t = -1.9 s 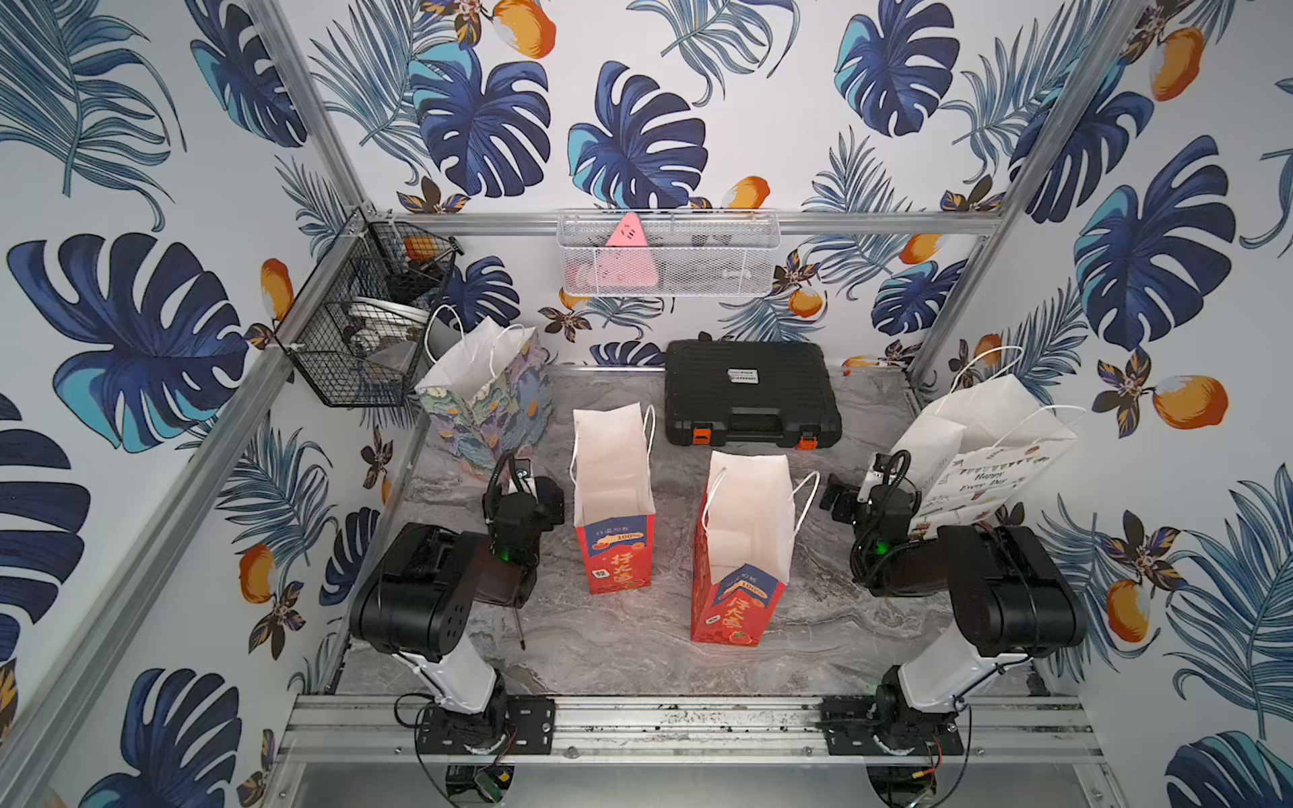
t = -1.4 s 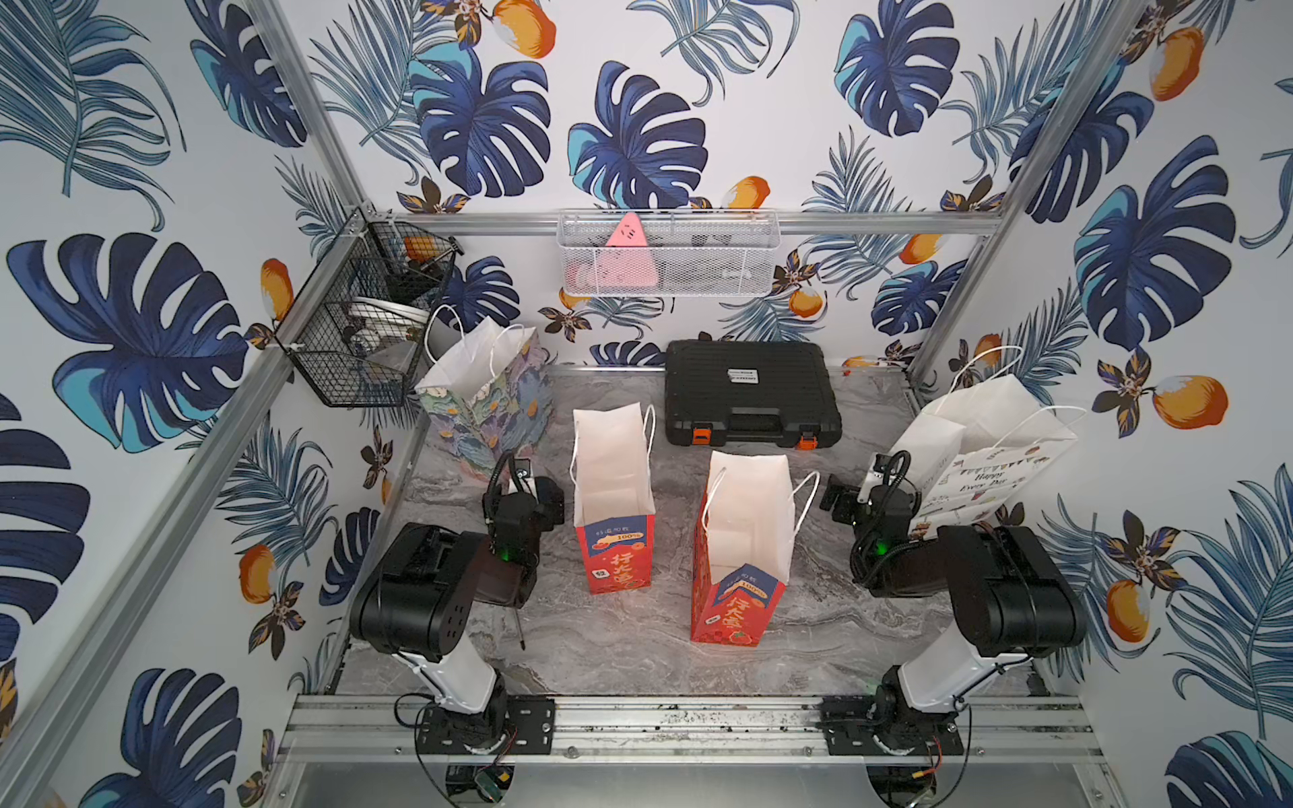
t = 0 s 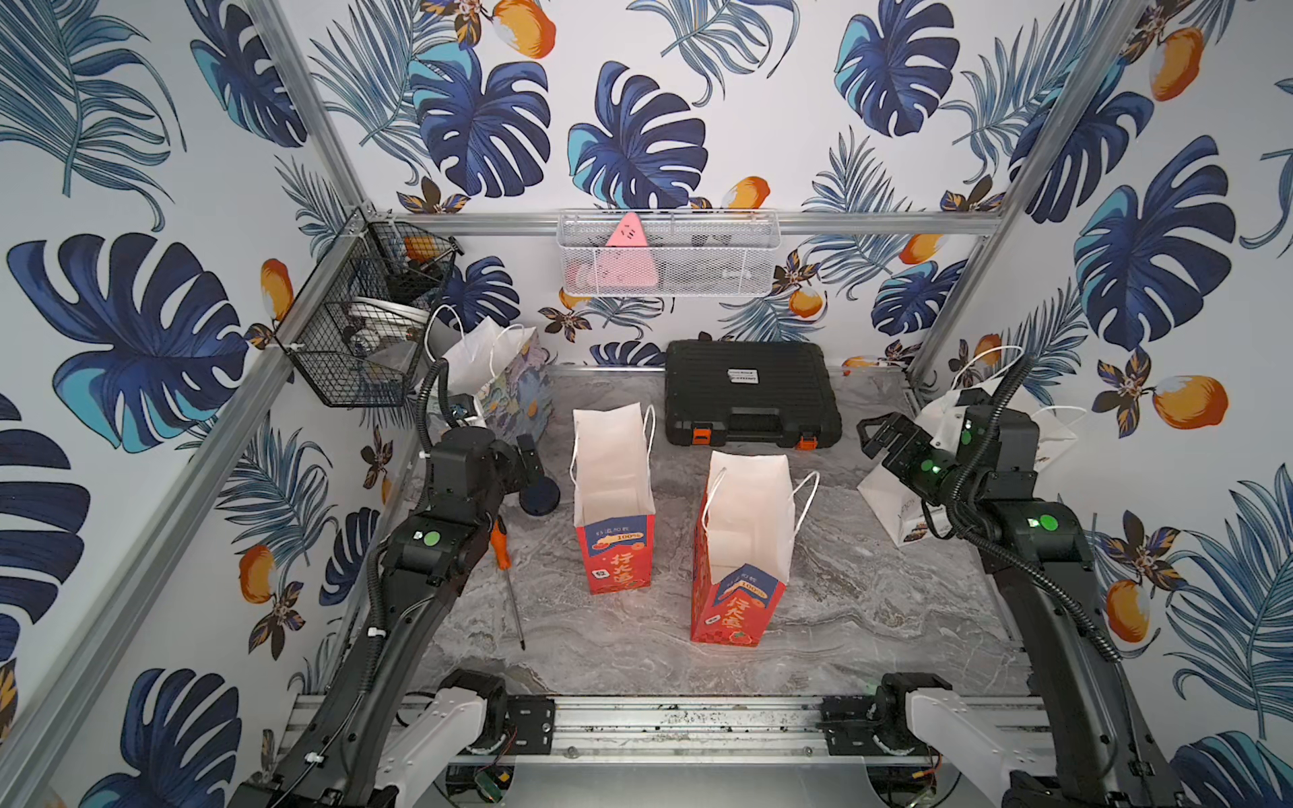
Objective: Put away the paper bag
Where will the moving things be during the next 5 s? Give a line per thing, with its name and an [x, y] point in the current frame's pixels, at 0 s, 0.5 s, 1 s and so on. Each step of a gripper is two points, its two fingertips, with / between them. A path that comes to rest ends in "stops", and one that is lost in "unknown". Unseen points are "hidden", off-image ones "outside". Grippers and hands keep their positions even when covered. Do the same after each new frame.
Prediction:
red paper bag with gold characters: [743, 547] [743, 547] [743, 547] [743, 547] [743, 547] [743, 547] [745, 547] [754, 549] [765, 549] [776, 549] [776, 549]
robot's left gripper: [467, 452]/[526, 438] [497, 435]/[553, 430] [543, 406]/[587, 415] [571, 412]/[610, 421] [571, 416]/[612, 423] [571, 423]/[613, 431] [568, 425]/[611, 433] [566, 426]/[610, 435] [562, 430]/[608, 440] [601, 446]/[639, 468] [688, 566]/[722, 617]
robot's right gripper: [861, 425]/[902, 457] [870, 448]/[917, 478] [865, 472]/[911, 500] [811, 516]/[858, 535] [771, 523]/[829, 531] [776, 525]/[822, 529] [793, 527]/[810, 529] [818, 518]/[819, 518] [827, 507]/[834, 507] [818, 510]/[845, 512] [819, 515]/[848, 518]

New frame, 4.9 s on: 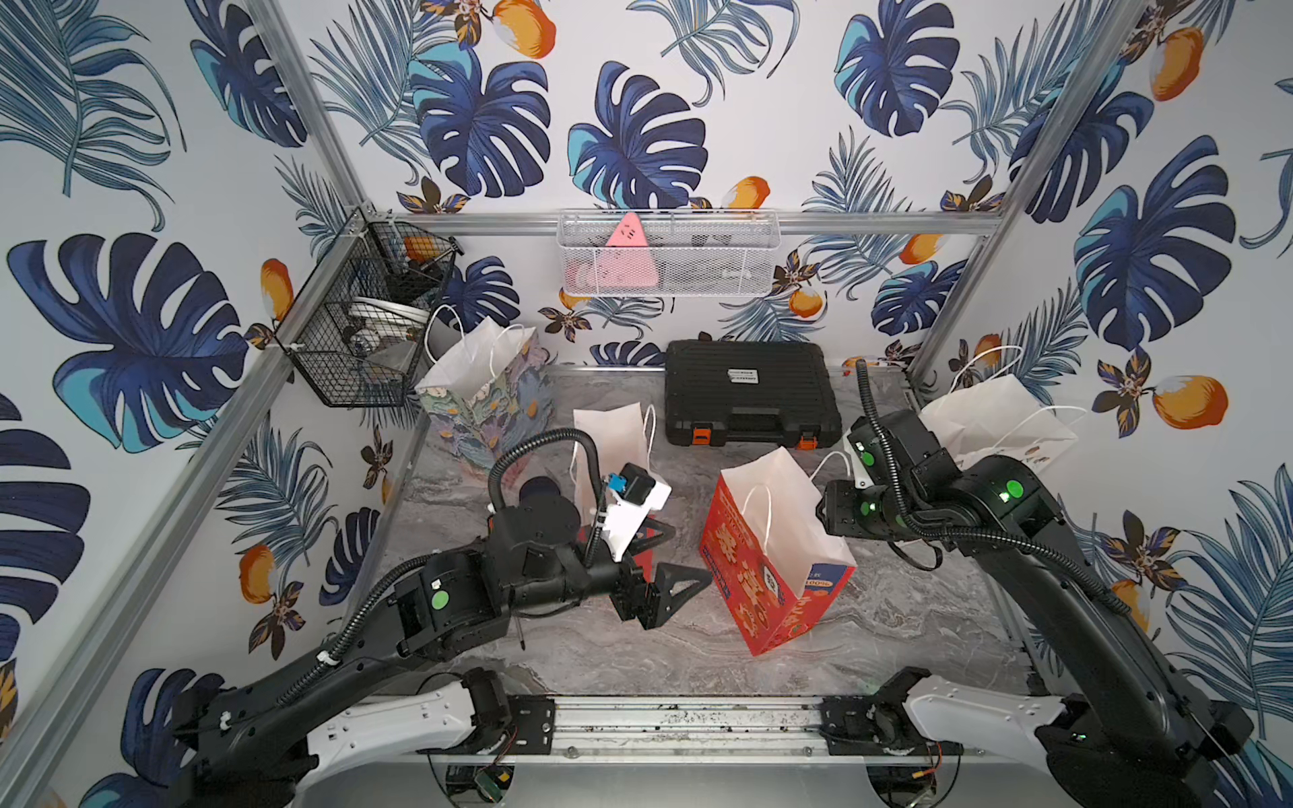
red paper bag with gold characters: [776, 549] [776, 549] [770, 547] [767, 545] [767, 545] [763, 543] [752, 541] [729, 553] [708, 559] [702, 561] [701, 570]
robot's left gripper: [676, 533]/[711, 577] [726, 646]/[768, 725] [757, 629]/[806, 695] [762, 597]/[805, 638] [757, 575]/[787, 595] [757, 579]/[766, 585] [733, 573]/[734, 574] [701, 580]/[702, 582] [683, 585]/[684, 586] stops
robot's right gripper: [819, 511]/[849, 514] [817, 524]/[846, 527] [805, 539]/[831, 542] [791, 539]/[815, 543] [817, 522]/[844, 527] [843, 503]/[874, 510] [866, 491]/[906, 501] [883, 501]/[930, 508] [867, 534]/[915, 547] [802, 465]/[833, 484] [730, 508]/[751, 520]

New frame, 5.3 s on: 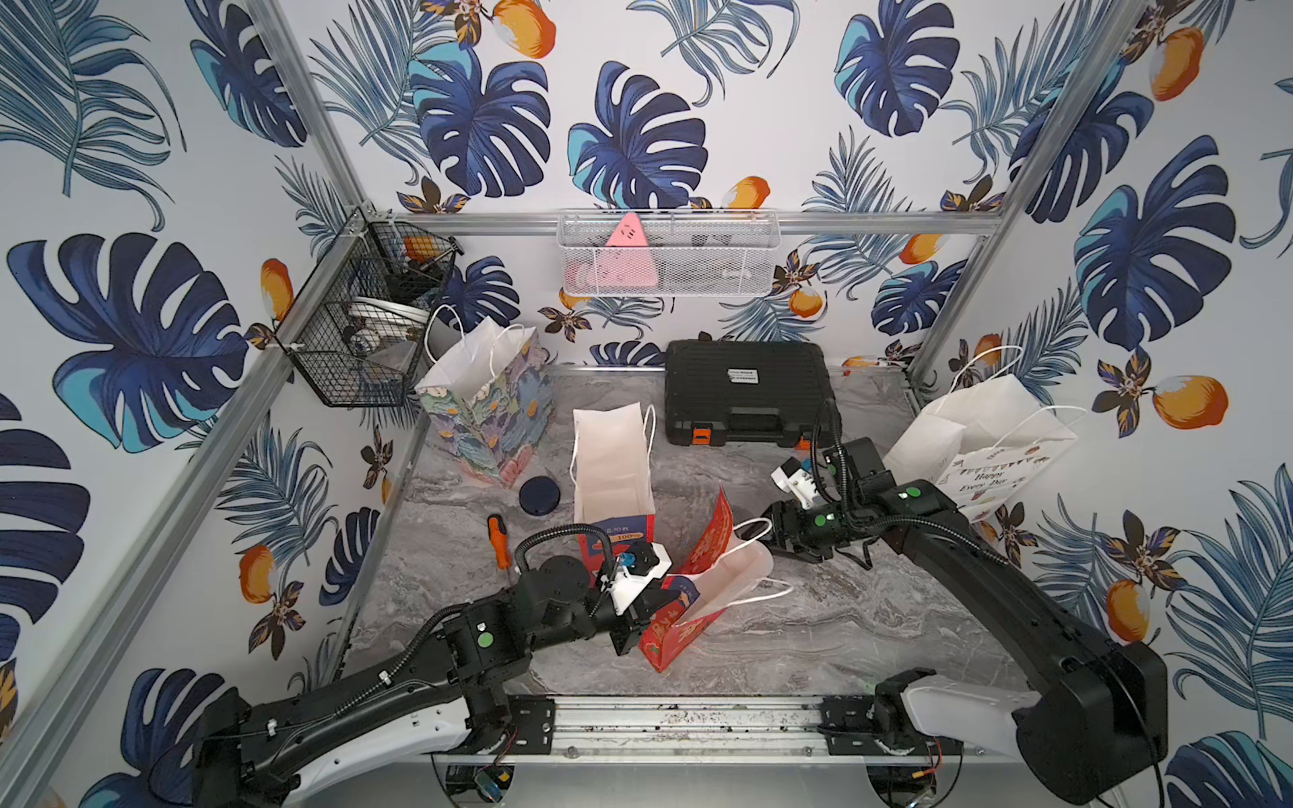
red paper bag with gold characters: [701, 584] [707, 582] [719, 574] [719, 572] [719, 572] [717, 571] [712, 570] [705, 567] [706, 563] [711, 559] [715, 555]
robot's left gripper: [678, 591]/[678, 592] [675, 599]/[676, 601] [670, 596]/[673, 605] [652, 566]/[676, 625] [638, 551]/[670, 604] [646, 565]/[670, 617] [650, 563]/[672, 606] [643, 566]/[668, 624] [669, 594]/[693, 657] [679, 589]/[697, 620] [683, 585]/[692, 598]
robot's right gripper: [743, 540]/[764, 549] [813, 494]/[856, 492] [798, 562]/[825, 524] [787, 558]/[813, 520] [800, 533]/[829, 510] [807, 572]/[824, 555] [776, 618]/[792, 608] [705, 622]/[719, 608] [687, 597]/[702, 586] stops

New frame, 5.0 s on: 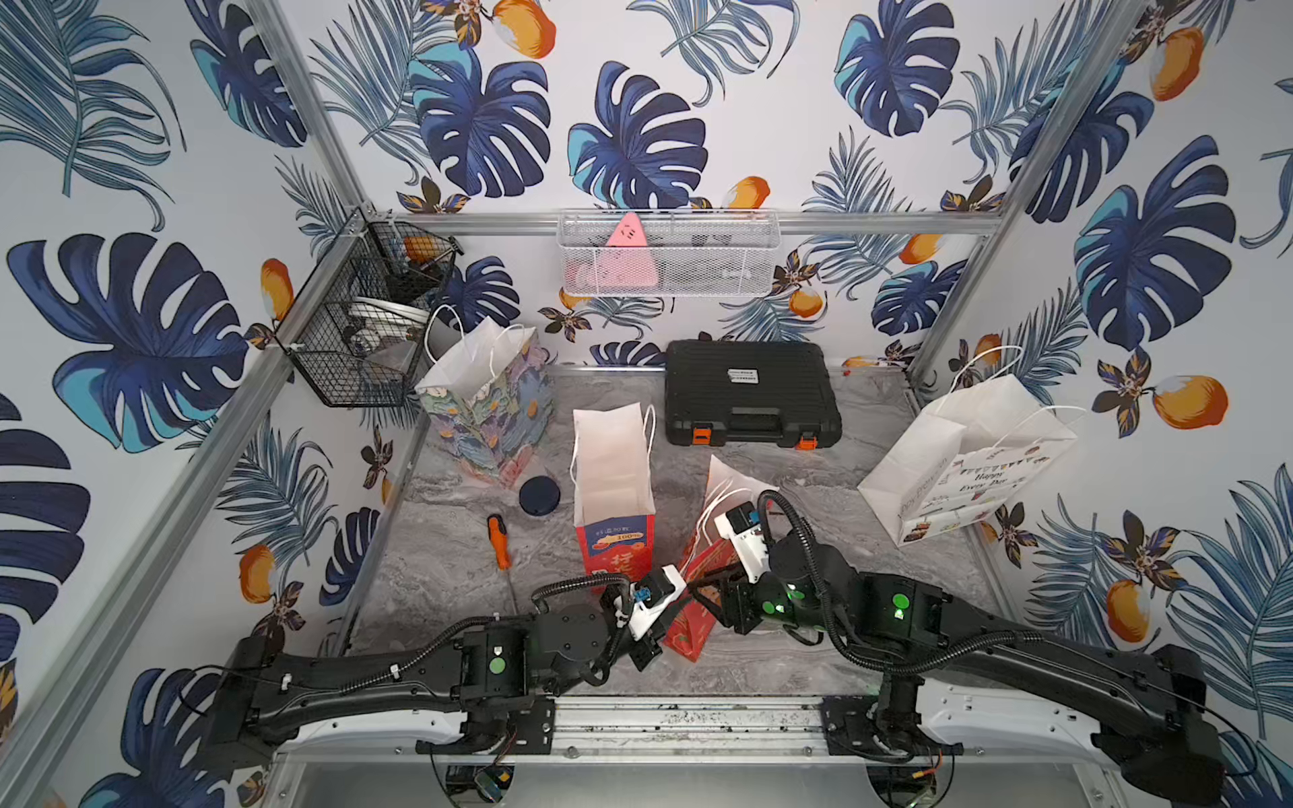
red paper bag with gold characters: [715, 555] [733, 566] [731, 580] [677, 587] [677, 606] [687, 638] [683, 628] [674, 616] [667, 615] [675, 619] [674, 629]
robot's left gripper: [683, 585]/[692, 598] [681, 577]/[682, 579] [659, 583]/[660, 586] [621, 593]/[623, 595] [602, 609]/[603, 612] [627, 623]/[627, 625] [626, 601]/[643, 640] [625, 615]/[627, 618] [616, 611]/[617, 613] [619, 608]/[620, 611] [625, 622]/[626, 625]
robot's right gripper: [690, 588]/[706, 578] [707, 587]/[731, 569] [762, 639]/[779, 602] [788, 605]/[824, 571] [738, 640]/[756, 578] [720, 646]/[728, 602] [720, 633]/[733, 595] [726, 638]/[743, 597] [723, 664]/[731, 625] [729, 646]/[740, 598] [726, 644]/[733, 600]

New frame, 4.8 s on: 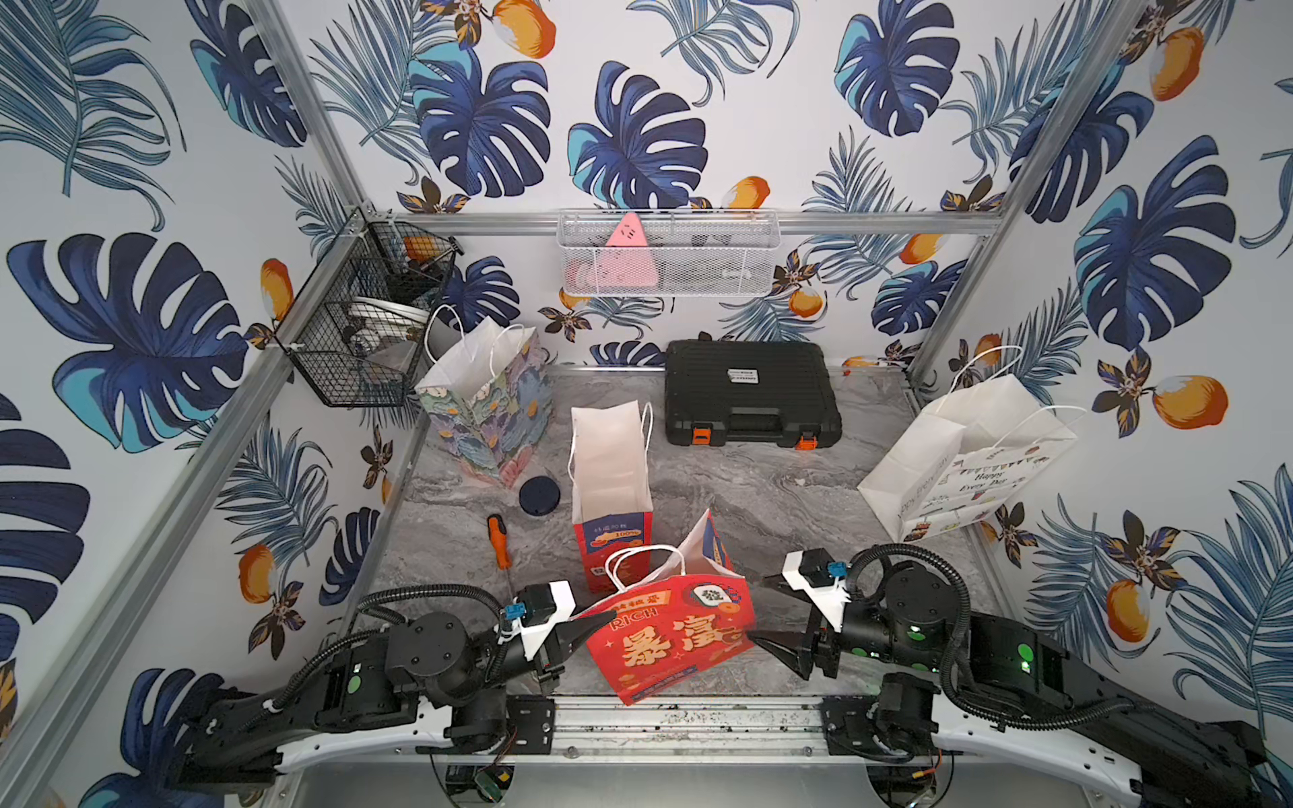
red paper bag with gold characters: [669, 616] [681, 648] [681, 644] [689, 659] [695, 659] [695, 601] [708, 564] stops
smaller red paper bag: [612, 495] [612, 495] [612, 495] [612, 495] [612, 495] [612, 495] [599, 468] [590, 450] stops
robot's left gripper: [616, 612]/[617, 615] [629, 627]/[630, 629] [632, 632]/[633, 634] [626, 633]/[626, 636] [648, 647]/[649, 650] [656, 616]/[657, 618] [660, 509]/[660, 510] [659, 543]/[659, 545] [662, 554]/[662, 556] [662, 546]/[663, 552] [659, 516]/[666, 544]
robot's right gripper: [748, 634]/[763, 585] [733, 653]/[733, 612] [741, 646]/[742, 599] [750, 641]/[766, 573] [734, 664]/[734, 612] [727, 601]/[735, 566] [763, 530]/[771, 494] [772, 537]/[772, 491] [749, 556]/[745, 527] [744, 543]/[744, 541] [749, 535]/[749, 534]

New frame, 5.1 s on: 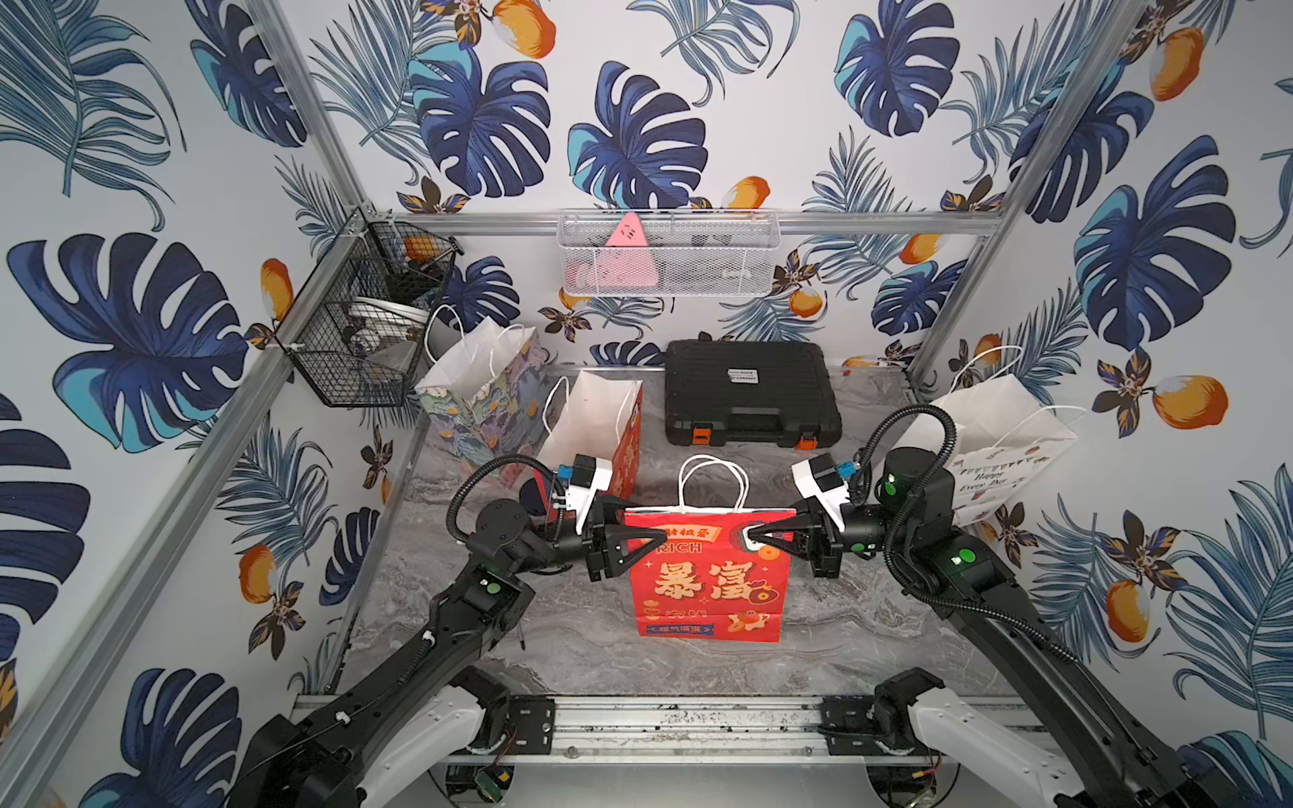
robot's left gripper: [661, 515]/[665, 536] [658, 518]/[661, 537] [656, 551]/[657, 554] [654, 565]/[656, 577] [651, 565]/[655, 600] [652, 573]/[654, 605] [650, 572]/[655, 609] [651, 560]/[657, 589] [668, 521]/[670, 530] stops
robot's right gripper: [749, 533]/[749, 531] [750, 528]/[750, 526] [752, 518]/[752, 516] [753, 509]/[753, 508] [756, 507]/[756, 505] [758, 505]/[758, 503] [760, 499]/[760, 498] [758, 505]/[758, 504] [748, 518]/[748, 517] [756, 526]/[756, 510] [760, 545]/[760, 520]

